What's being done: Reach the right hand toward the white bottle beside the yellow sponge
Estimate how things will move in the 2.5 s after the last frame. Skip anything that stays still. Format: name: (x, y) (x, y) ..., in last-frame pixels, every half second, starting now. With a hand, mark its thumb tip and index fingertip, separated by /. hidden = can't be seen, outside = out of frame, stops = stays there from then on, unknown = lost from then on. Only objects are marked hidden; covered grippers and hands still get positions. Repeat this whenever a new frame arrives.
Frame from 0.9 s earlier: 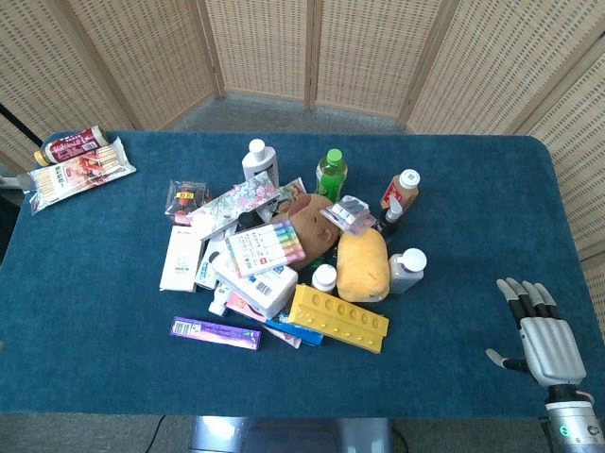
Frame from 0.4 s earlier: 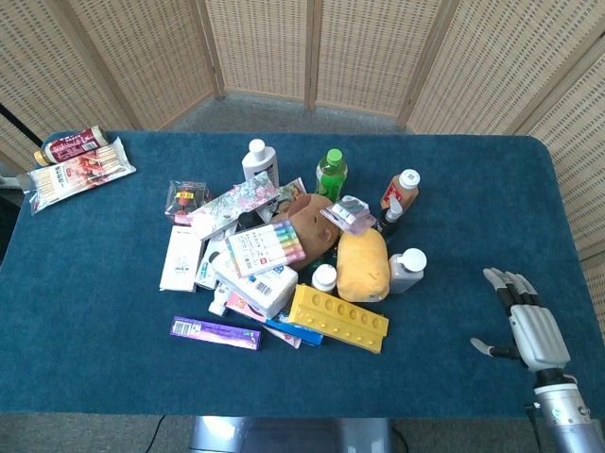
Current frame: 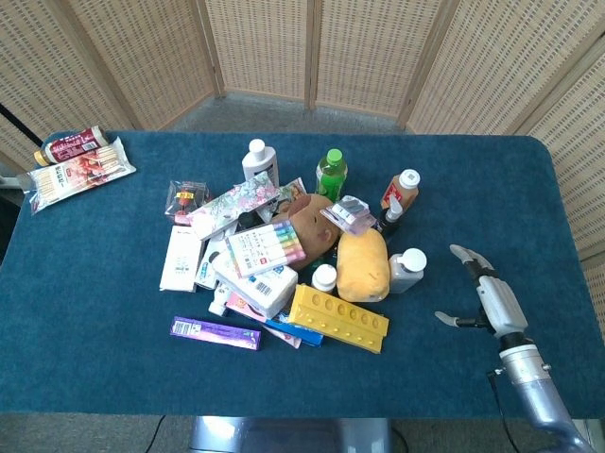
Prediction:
translucent white bottle with white cap: (406, 271) (406, 271) (405, 269) (408, 272) (415, 271) (418, 260)
right robot hand: (437, 314)/(451, 247) (413, 302)/(427, 238) (398, 298)/(415, 233) (390, 294)/(407, 242) (396, 284)/(409, 253) (402, 273)/(413, 241)

